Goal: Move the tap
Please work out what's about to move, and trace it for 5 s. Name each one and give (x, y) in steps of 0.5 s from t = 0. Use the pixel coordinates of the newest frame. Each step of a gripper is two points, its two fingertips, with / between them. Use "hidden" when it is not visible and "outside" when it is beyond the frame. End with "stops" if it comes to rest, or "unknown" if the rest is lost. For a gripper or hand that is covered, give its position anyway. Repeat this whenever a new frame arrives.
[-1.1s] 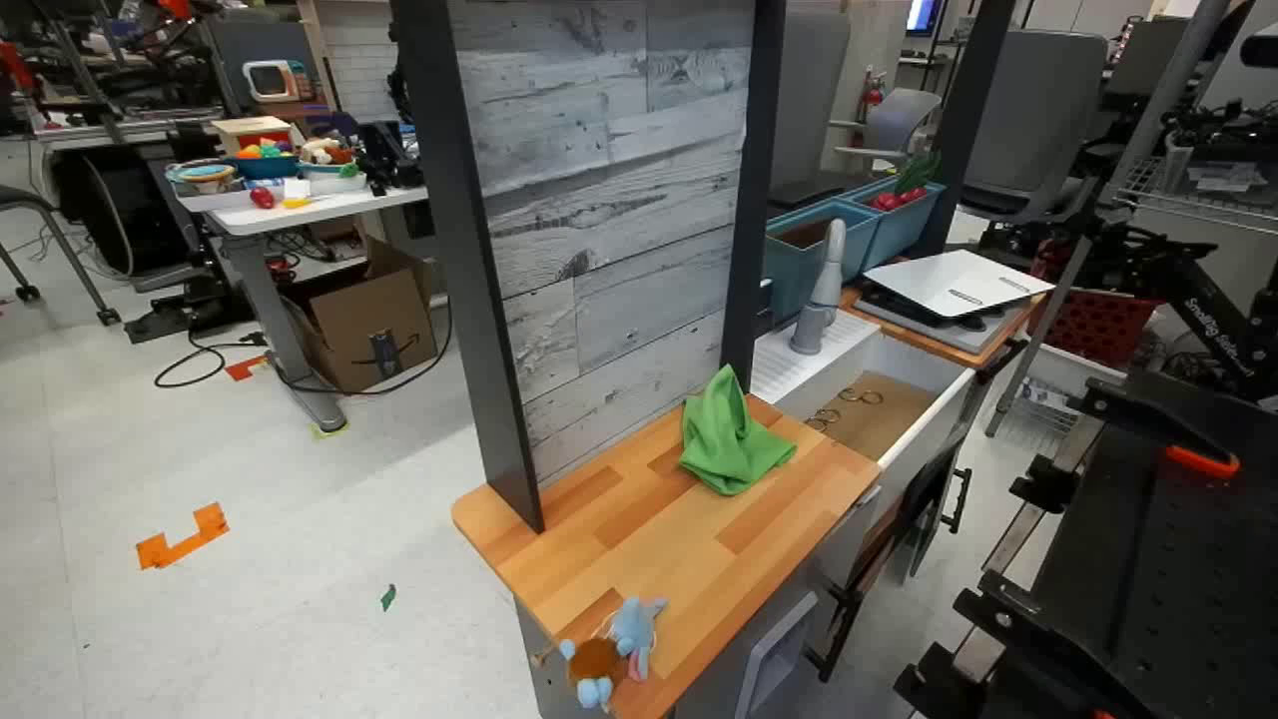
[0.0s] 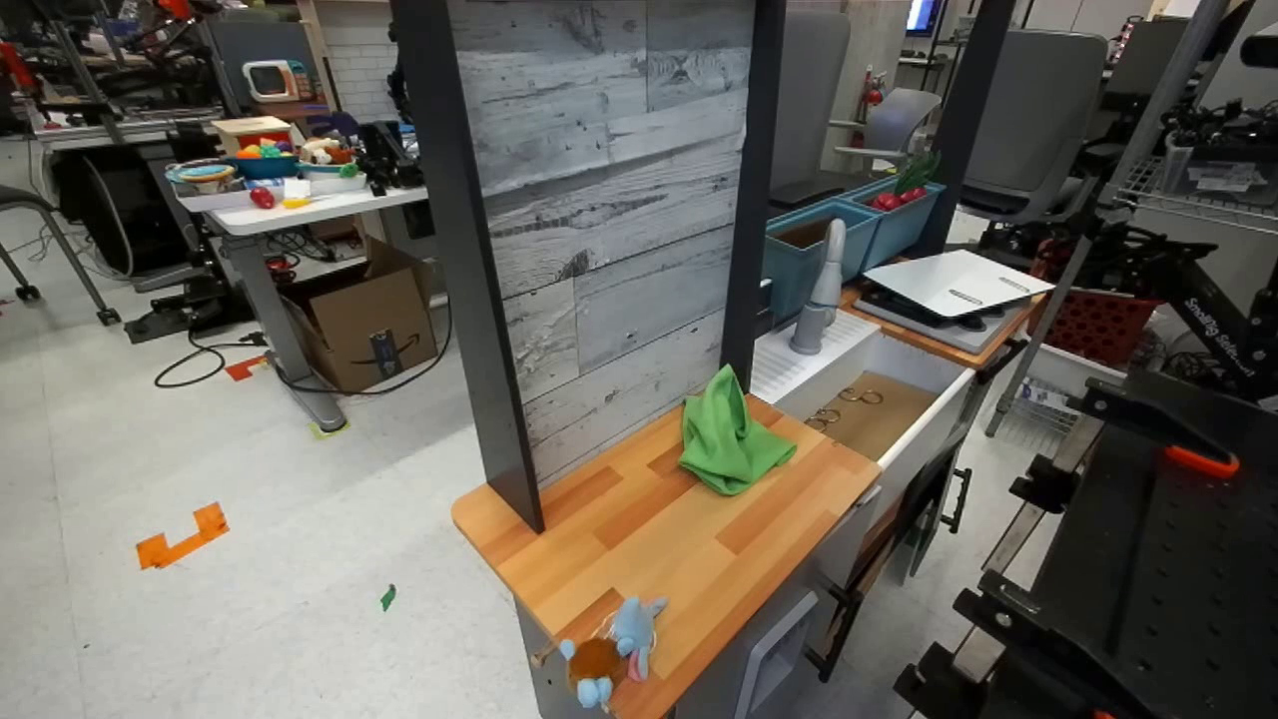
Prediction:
gripper: outside outside outside (975, 41)/(893, 1) (936, 140)/(863, 114) (901, 208)/(835, 187) (869, 244)/(805, 224) (851, 250)/(795, 231) (837, 254)/(816, 248) (851, 255)/(834, 251) (867, 251)/(850, 251)

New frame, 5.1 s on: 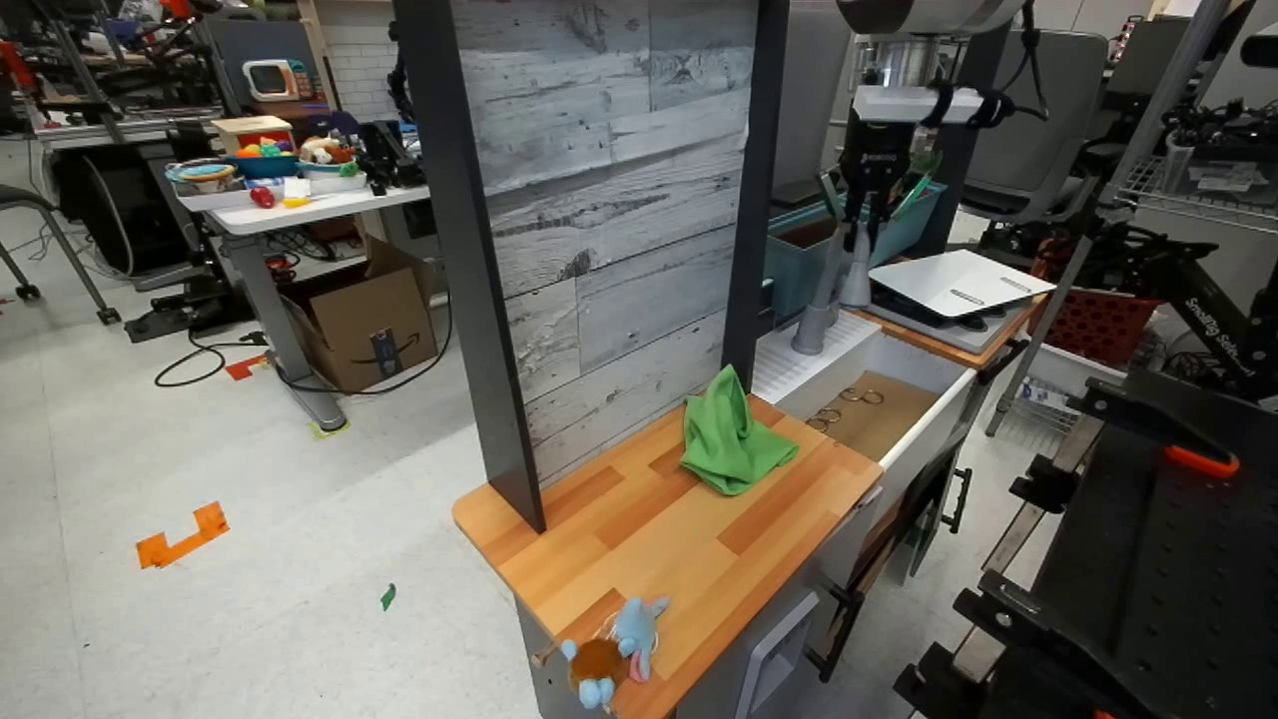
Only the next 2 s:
gripper: (869, 251)/(852, 251) (879, 249)/(863, 251) (907, 241)/(870, 247) (1015, 190)/(949, 212) (1036, 145)/(971, 168)

